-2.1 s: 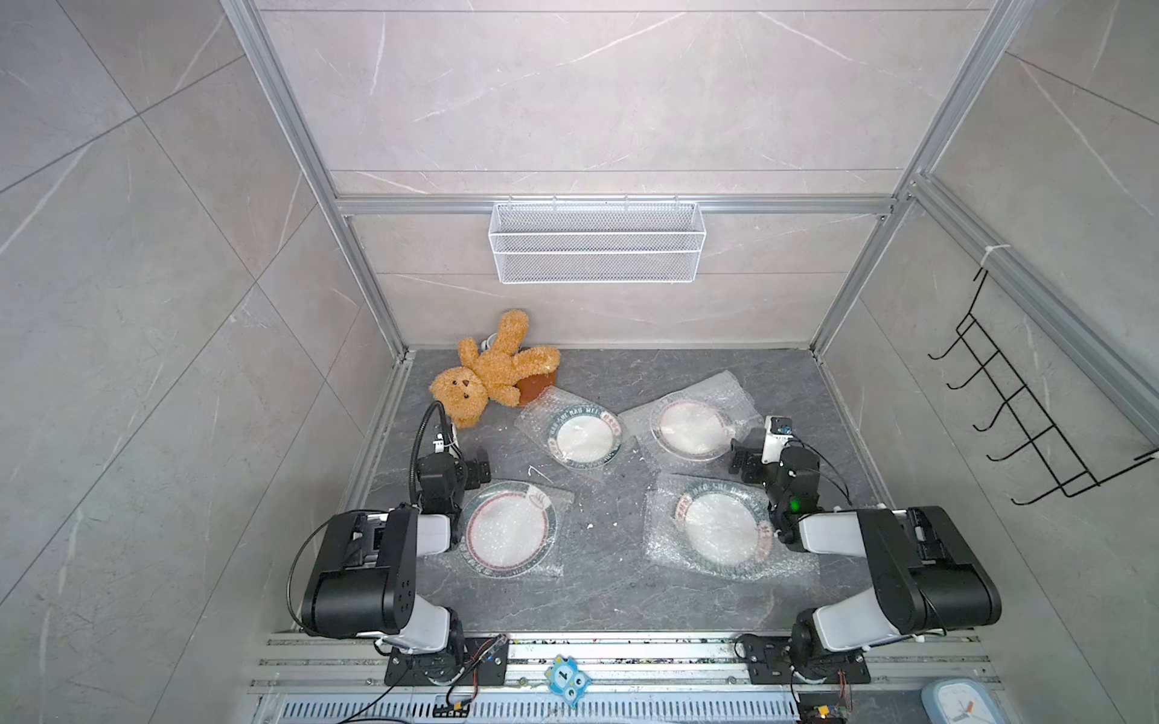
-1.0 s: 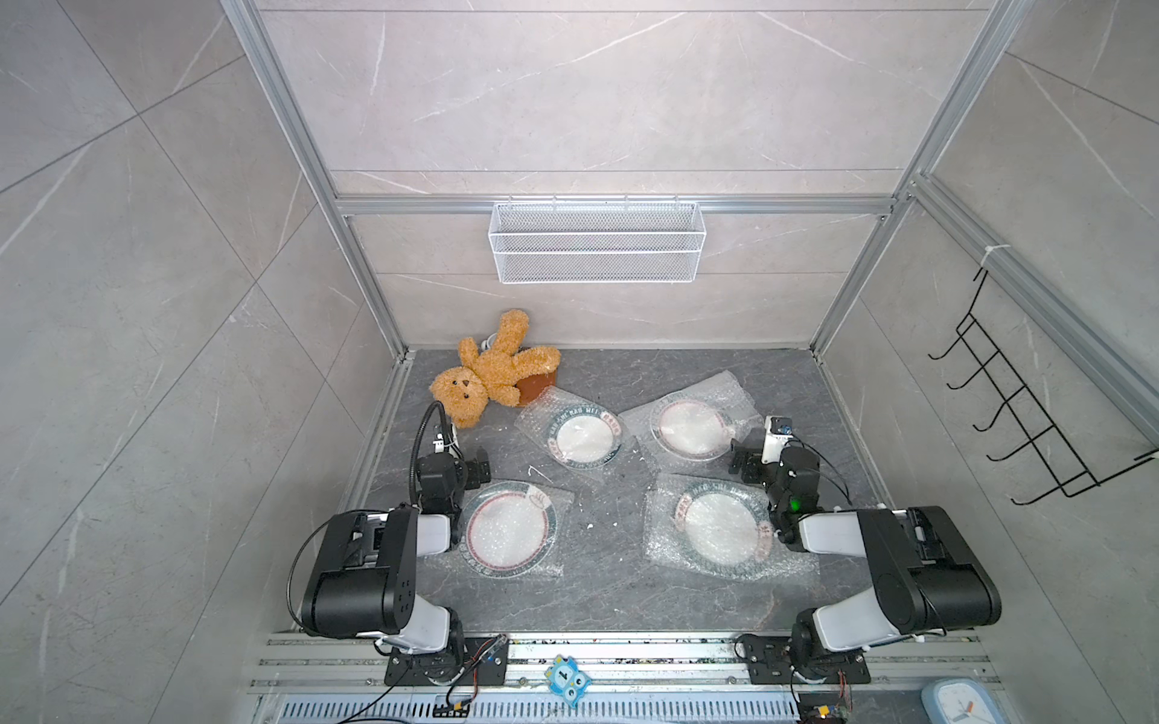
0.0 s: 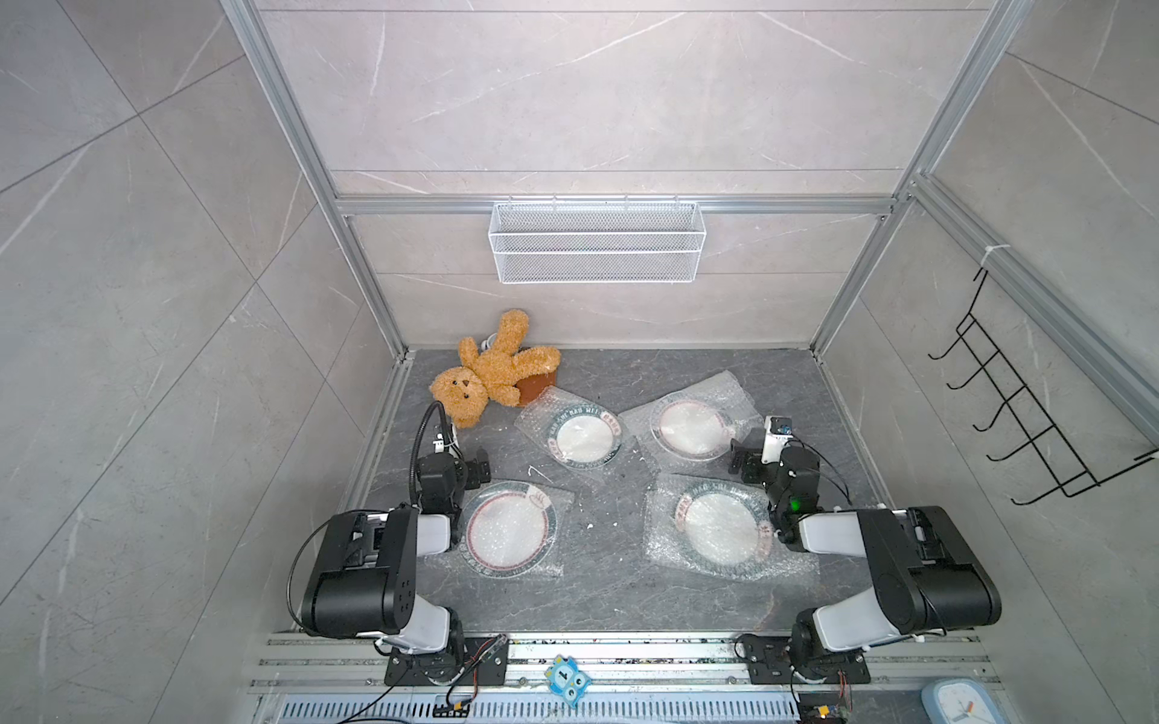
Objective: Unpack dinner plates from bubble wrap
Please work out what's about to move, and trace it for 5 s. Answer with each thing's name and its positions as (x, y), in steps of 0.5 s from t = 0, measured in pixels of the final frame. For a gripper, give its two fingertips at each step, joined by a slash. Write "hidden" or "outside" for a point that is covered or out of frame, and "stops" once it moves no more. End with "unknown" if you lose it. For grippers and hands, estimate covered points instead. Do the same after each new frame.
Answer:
white plate with green lettered rim: (723, 529) (723, 529) (723, 529) (723, 529) (723, 529) (723, 529) (723, 529) (723, 529) (714, 525) (685, 515) (674, 512)
clear bubble wrap sheet: (730, 529) (730, 529) (730, 529) (730, 529) (730, 529) (730, 529) (730, 529) (730, 529) (723, 528) (693, 526) (681, 525)
left gripper: (465, 454)/(485, 454) (465, 454)/(485, 454) (465, 454)/(485, 454) (463, 454)/(484, 454) (467, 452)/(487, 455) (491, 442)/(507, 459) (606, 494)/(610, 515) (655, 530)/(665, 557) (647, 506)/(655, 524) (644, 482)/(645, 504) (693, 516)/(683, 557)
right gripper: (732, 447)/(732, 471) (732, 447)/(732, 471) (732, 447)/(732, 471) (732, 447)/(732, 471) (742, 438)/(739, 461) (794, 391)/(775, 412) (804, 415)/(781, 433) (789, 451)/(767, 471) (783, 474)/(762, 495) (765, 481)/(745, 501) (736, 497)/(717, 517)

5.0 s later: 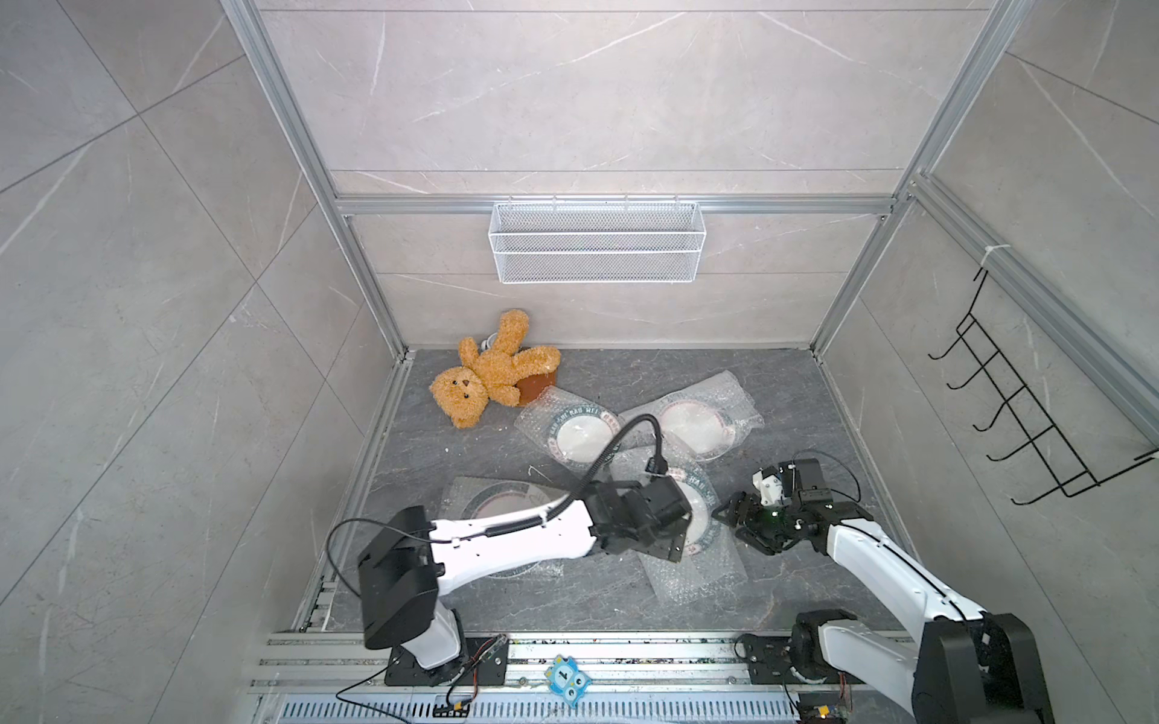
clear bubble wrap sheet: (681, 525) (681, 525) (681, 521) (674, 518) (673, 518) (672, 518) (667, 515) (666, 511) (662, 510) (660, 515) (670, 522)
left gripper: (690, 516)/(679, 557) (741, 516)/(737, 547) (724, 516)/(721, 538) (701, 512)/(695, 532) (696, 512)/(691, 531) (694, 512)/(688, 530) (674, 509)/(670, 527) (631, 517)/(630, 536) (596, 512)/(598, 525) (593, 468)/(593, 489) (627, 473)/(627, 496)
right gripper: (735, 496)/(715, 516) (741, 512)/(733, 530) (735, 514)/(728, 530) (723, 516)/(716, 527) (714, 503)/(709, 514) (705, 490)/(701, 500) (698, 497)/(694, 505) (703, 501)/(700, 509) (707, 500)/(703, 507) (714, 497)/(710, 504) (725, 495)/(721, 502)

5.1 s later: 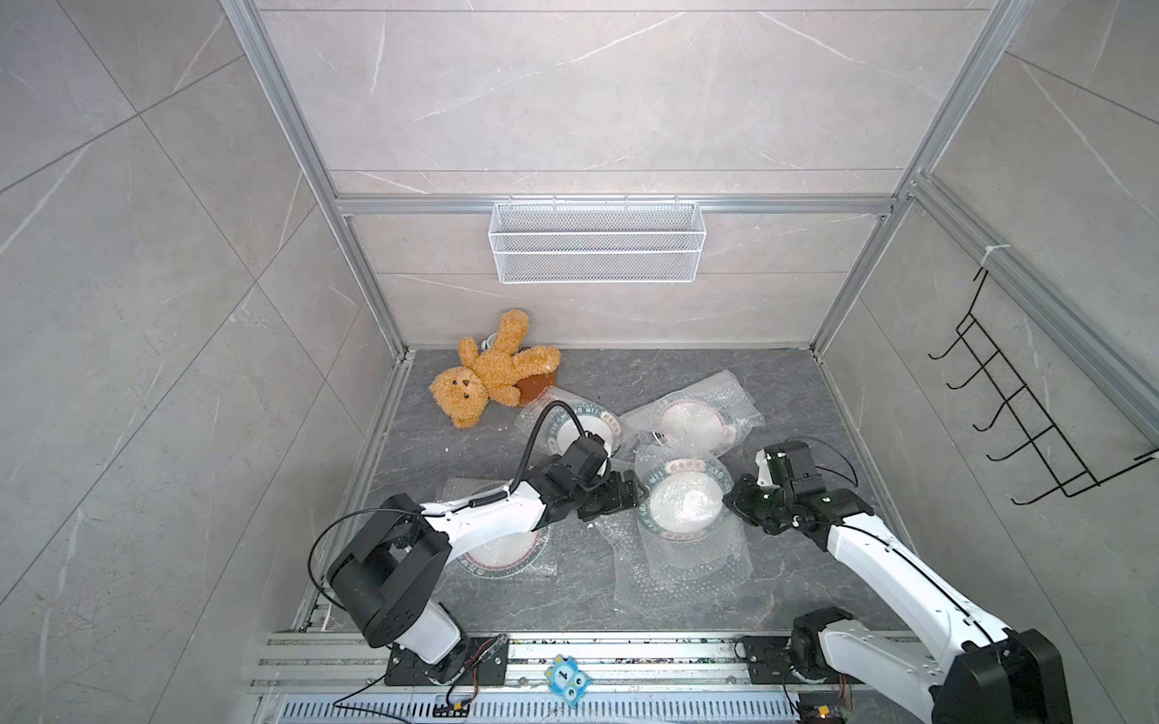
white plate with green lettered rim: (685, 500) (677, 495) (675, 489) (656, 491) (621, 500) (592, 513) (614, 522) (666, 529) (708, 511) (732, 498) (734, 498)
clear bubble wrap sheet: (674, 525) (675, 525) (673, 525) (667, 525) (653, 527) (638, 532) (659, 535) (710, 532) (746, 507) (762, 488) (753, 493)
left gripper: (639, 480)/(639, 501) (642, 471)/(649, 484) (635, 478)/(640, 487) (615, 480)/(619, 489) (580, 487)/(583, 496) (552, 501)/(556, 510) (575, 507)/(578, 516) (630, 506)/(631, 515) (671, 490)/(673, 499) (688, 479)/(690, 489) (660, 473)/(663, 489)
right gripper: (728, 494)/(724, 501) (721, 490)/(715, 497) (721, 482)/(715, 492) (726, 462)/(712, 477) (718, 463)/(699, 480) (695, 491)/(685, 504) (715, 492)/(710, 501) (765, 479)/(759, 488) (796, 456)/(790, 465) (803, 444)/(798, 453) (763, 454)/(758, 466)

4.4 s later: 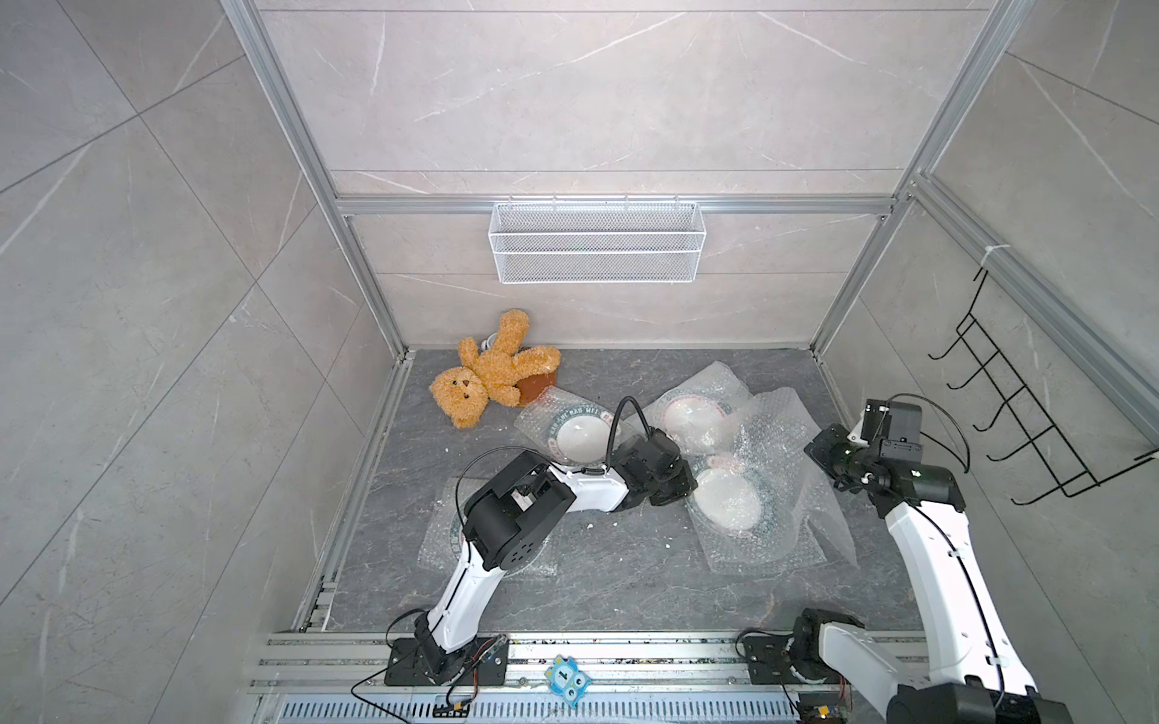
clear bubble wrap sheet: (764, 487) (755, 492) (745, 497) (735, 501) (711, 514) (715, 516) (715, 516) (715, 516) (713, 518) (708, 519) (689, 518)
left gripper: (694, 480)/(695, 489) (666, 474)/(668, 489) (638, 469)/(641, 490) (610, 463)/(614, 491) (586, 464)/(591, 492) (655, 485)/(654, 517) (764, 467)/(758, 497) (765, 461)/(762, 481) (739, 464)/(735, 475) (695, 460)/(692, 469) (607, 459)/(604, 468)
right gripper: (811, 442)/(806, 451) (771, 452)/(766, 463) (730, 462)/(726, 476) (690, 472)/(686, 489) (633, 489)/(632, 512) (694, 455)/(693, 481) (778, 463)/(765, 485) (783, 465)/(767, 484) (779, 470)/(758, 489) stops

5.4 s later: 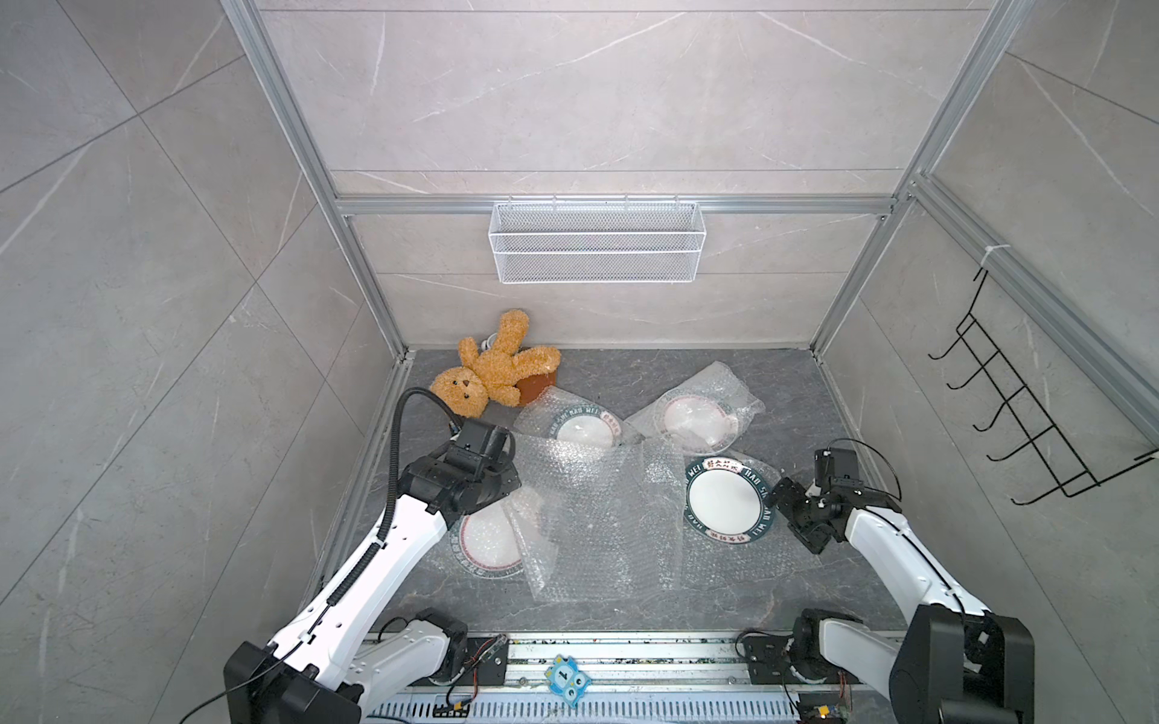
white plate with green lettered rim: (730, 500) (728, 500) (728, 498) (732, 480) (770, 478) (795, 482) stops
clear bubble wrap sheet: (648, 518) (636, 512) (634, 512) (641, 511) (668, 514) (694, 520) stops
left gripper: (514, 476)/(516, 485) (498, 472)/(500, 481) (489, 473)/(491, 482) (497, 475)/(499, 484) (513, 482)/(515, 491) (546, 483)/(548, 495) (539, 456)/(545, 475) (538, 437)/(548, 463) (600, 477)/(608, 504) (616, 501)/(621, 530) (607, 486)/(618, 510)
right gripper: (784, 478)/(766, 500) (790, 482)/(775, 498) (779, 487)/(770, 500) (779, 488)/(774, 499) (811, 485)/(804, 493) (834, 488)/(827, 497) (838, 488)/(825, 499) (835, 488)/(815, 501) (824, 496)/(800, 511) stops

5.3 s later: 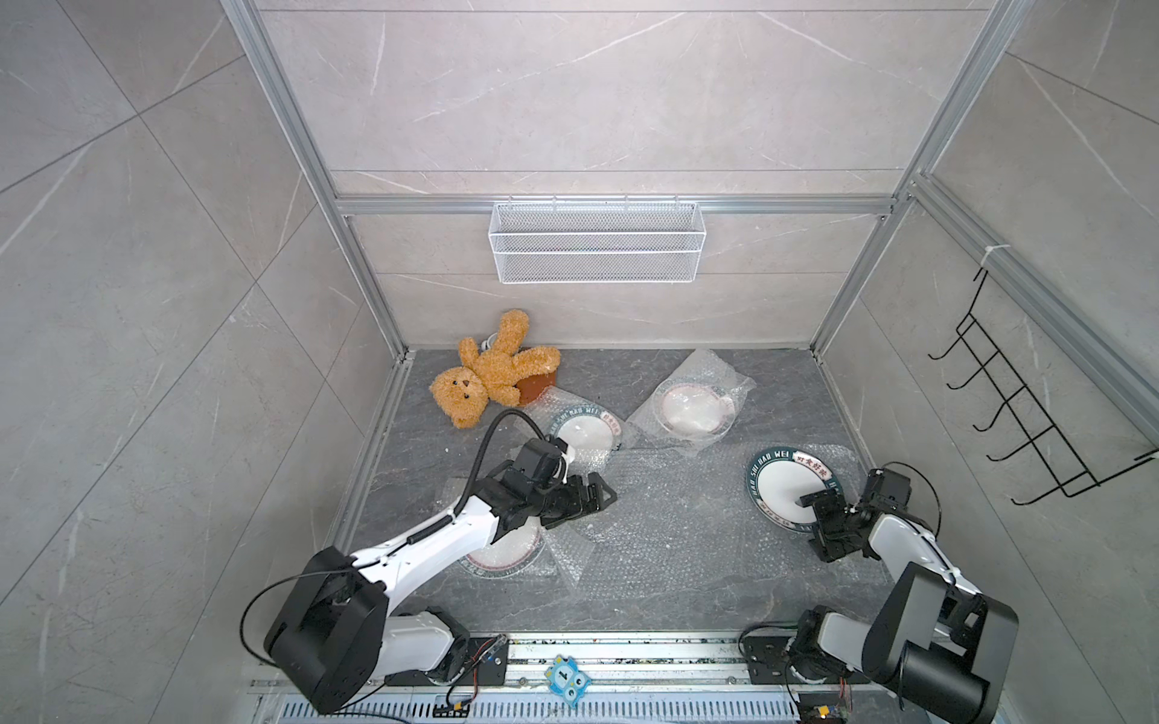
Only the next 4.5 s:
white plate with green lettered rim: (793, 489) (792, 486) (791, 487) (786, 474) (778, 454) (762, 446) (733, 456) (711, 464) (640, 466) (501, 453)
left gripper: (601, 476)/(616, 498) (614, 474)/(633, 496) (616, 474)/(636, 496) (613, 474)/(633, 496) (623, 462)/(642, 482) (639, 453)/(654, 472) (655, 455)/(663, 470) (658, 462)/(662, 474) (590, 476)/(594, 486) (466, 475)/(471, 483)
right gripper: (826, 491)/(799, 501) (826, 488)/(797, 498) (817, 498)/(797, 508) (815, 494)/(803, 503) (810, 482)/(799, 490) (797, 477)/(787, 485) (775, 486)/(766, 493) (760, 491)/(750, 500) (736, 463)/(744, 489) (706, 450)/(729, 483)

